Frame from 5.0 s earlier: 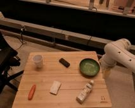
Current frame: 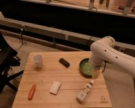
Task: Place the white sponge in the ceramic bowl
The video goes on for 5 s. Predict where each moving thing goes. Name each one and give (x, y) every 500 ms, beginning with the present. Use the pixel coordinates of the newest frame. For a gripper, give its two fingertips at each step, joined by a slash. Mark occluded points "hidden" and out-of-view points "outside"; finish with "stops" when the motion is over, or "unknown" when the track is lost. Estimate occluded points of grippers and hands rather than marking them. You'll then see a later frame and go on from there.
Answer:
robot's right gripper: (94, 78)/(90, 63) (92, 78)/(86, 63) (78, 81)/(68, 67) (73, 81)/(63, 68) (75, 82)/(64, 69) (70, 83)/(59, 71) (71, 83)/(60, 71) (68, 84)/(57, 73) (66, 86)/(55, 75) (67, 87)/(55, 76) (66, 88)/(54, 78)

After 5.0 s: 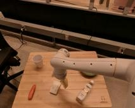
robot's right gripper: (66, 88)/(54, 78) (66, 89)/(54, 79) (65, 90)/(54, 80) (65, 91)/(53, 81) (65, 92)/(53, 82) (65, 92)/(53, 83) (65, 93)/(53, 83) (65, 93)/(53, 84) (65, 94)/(53, 85) stops

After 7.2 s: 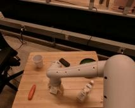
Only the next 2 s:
white sponge: (55, 88) (56, 88) (56, 87) (58, 86) (60, 83)
robot's right gripper: (61, 92)/(50, 87) (57, 91)/(53, 88) (57, 90)/(55, 88) (59, 87)/(56, 86) (62, 85)/(59, 83)

